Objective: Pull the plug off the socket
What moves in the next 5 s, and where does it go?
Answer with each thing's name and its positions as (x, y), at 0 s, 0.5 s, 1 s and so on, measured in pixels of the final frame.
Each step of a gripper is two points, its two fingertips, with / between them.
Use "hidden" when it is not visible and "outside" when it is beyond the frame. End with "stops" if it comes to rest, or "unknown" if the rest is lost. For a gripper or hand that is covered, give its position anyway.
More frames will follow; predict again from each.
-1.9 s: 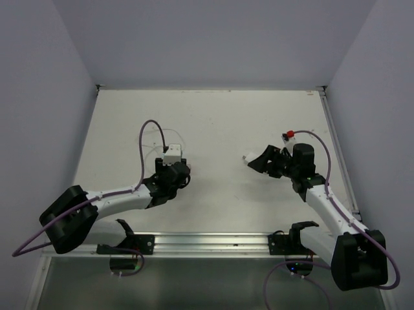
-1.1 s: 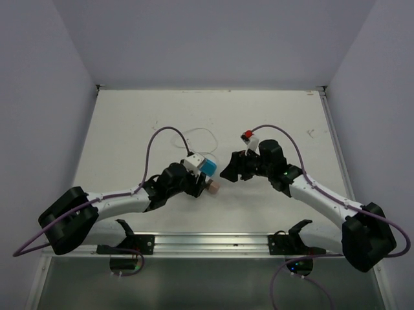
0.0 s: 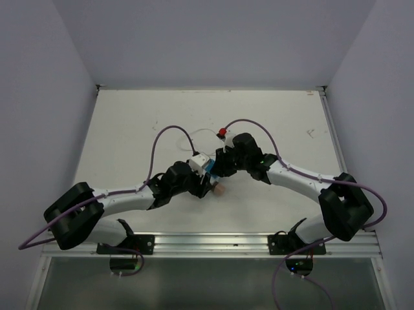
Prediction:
white cube socket: (208, 180) (216, 173) (217, 173) (216, 174) (218, 171) (228, 172) stops
blue square plug adapter: (213, 167) (221, 160) (231, 147) (242, 134) (269, 131) (283, 142) (274, 145) stops
small pink plug: (219, 189) (227, 182) (228, 179) (228, 177) (232, 171) (241, 172) stops
robot's left gripper: (201, 178)/(212, 186) (209, 172)/(219, 180) (214, 170)/(224, 178) (212, 174)/(223, 181) (203, 187)/(203, 187) (193, 186)/(197, 188) (190, 178)/(210, 179) (201, 171)/(218, 162) (210, 173)/(225, 161) (218, 174)/(231, 163) (220, 173)/(229, 165)
robot's right gripper: (211, 171)/(214, 170) (220, 162)/(222, 162) (226, 160)/(228, 159) (231, 132)/(233, 131) (269, 133)/(272, 134) (280, 143)/(282, 145) (280, 139)/(291, 151) (280, 136)/(293, 148) (276, 140)/(289, 150) stops

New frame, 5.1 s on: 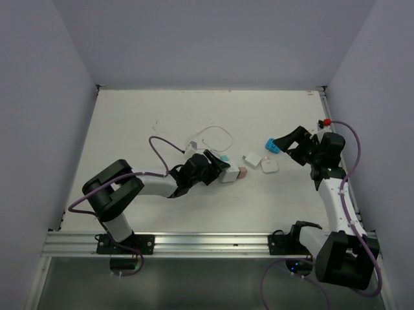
white cube socket: (228, 172) (218, 173) (206, 172) (201, 174) (199, 172) (198, 171) (193, 169) (182, 163) (176, 161) (180, 169) (189, 176)
small pink plug: (241, 172) (232, 175) (219, 177) (213, 183) (210, 182) (210, 181) hidden hidden hidden (226, 175) (226, 177)
teal charger plug with white cable: (224, 160) (217, 161) (208, 159) (208, 160) (206, 159) (205, 158) (199, 155) (187, 150) (180, 148) (185, 156) (195, 163)
robot's left gripper: (220, 174)/(228, 166) (208, 176)/(217, 169) (199, 172)/(208, 170) (193, 167)/(200, 166) (192, 168)/(198, 167) (192, 166)/(198, 165) (187, 166)/(194, 165) (169, 156)/(176, 154) (167, 159)/(176, 158) (172, 165)/(180, 165) (182, 171)/(189, 172)
robot's right gripper: (274, 141)/(287, 150) (250, 152)/(261, 157) (223, 174)/(235, 167) (216, 184)/(228, 169) (210, 192)/(220, 175) (203, 185)/(211, 170) (203, 181)/(205, 175) (211, 188)/(213, 183) (222, 179)/(226, 176) (221, 175)/(228, 173) (217, 170)/(235, 168)

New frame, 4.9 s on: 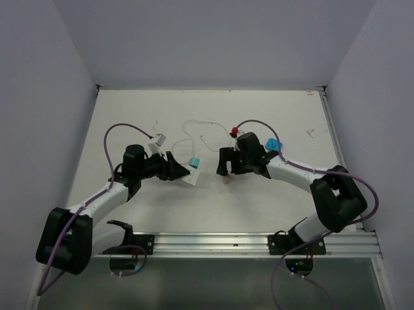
white cube socket: (189, 176) (193, 179) (197, 180) (200, 181) (203, 179) (206, 174) (199, 194) (190, 190) (188, 177) (192, 175) (184, 173)
teal charger plug with white cable: (195, 163) (199, 166) (202, 168) (205, 168) (206, 166) (212, 156) (226, 126) (227, 144) (227, 156) stops
robot's left gripper: (181, 170)/(189, 172) (185, 173)/(193, 175) (189, 173)/(197, 177) (190, 174)/(200, 177) (193, 173)/(202, 177) (197, 169)/(206, 172) (191, 188)/(201, 190) (183, 184)/(193, 184) (180, 172)/(189, 170) (187, 171)/(194, 169) (174, 170)/(186, 165)
robot's right gripper: (217, 172)/(235, 169) (214, 158)/(231, 161) (198, 165)/(215, 170) (200, 167)/(205, 169) (204, 163)/(209, 165) (209, 154)/(214, 156) (226, 120)/(230, 122) (226, 139)/(230, 142) (224, 152)/(231, 155) (230, 145)/(247, 149) (253, 136)/(276, 137)

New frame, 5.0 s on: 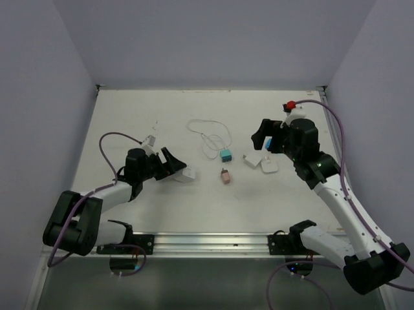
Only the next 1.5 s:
robot's left gripper: (174, 170)/(186, 165) (153, 148)/(172, 144) (81, 115)/(111, 108) (29, 137)/(61, 123)
robot's right gripper: (253, 136)/(276, 137) (288, 130)/(316, 133) (331, 135)/(365, 141) (350, 144)/(387, 151)

